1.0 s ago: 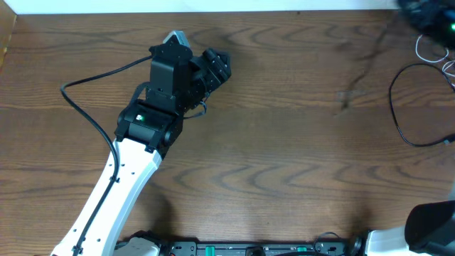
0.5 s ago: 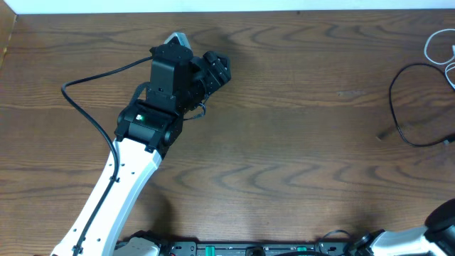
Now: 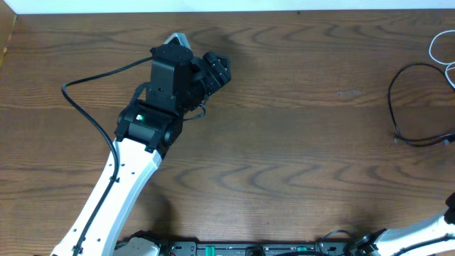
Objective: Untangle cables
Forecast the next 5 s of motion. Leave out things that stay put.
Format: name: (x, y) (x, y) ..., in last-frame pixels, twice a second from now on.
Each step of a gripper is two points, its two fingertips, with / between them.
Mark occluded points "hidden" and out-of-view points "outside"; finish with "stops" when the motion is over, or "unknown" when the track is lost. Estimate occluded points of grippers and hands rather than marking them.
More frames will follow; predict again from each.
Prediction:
robot's left gripper: (206, 74)/(227, 59) (200, 76)/(229, 76) (190, 95)/(225, 104) (190, 95)/(225, 104) (189, 95)/(225, 104) (189, 95)/(225, 104) (189, 95)/(225, 104) (189, 95)/(225, 104) (189, 95)/(225, 104) (189, 95)/(225, 104) (179, 99)/(216, 110)
robot's right gripper: outside (387, 72)/(406, 96) (336, 73)/(373, 76) (348, 98)/(395, 97) (348, 86)/(395, 82) (336, 124)/(379, 115) (330, 146)/(368, 139) stops

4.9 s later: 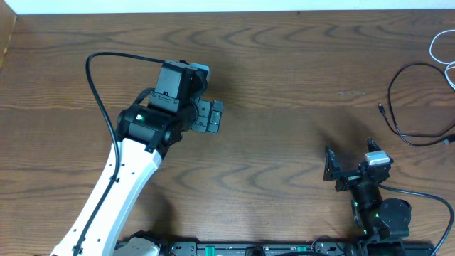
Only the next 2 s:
robot's left gripper: (182, 100)/(218, 110) (133, 94)/(175, 97) (129, 119)/(170, 122) (133, 134)/(172, 136) (134, 145)/(171, 144)

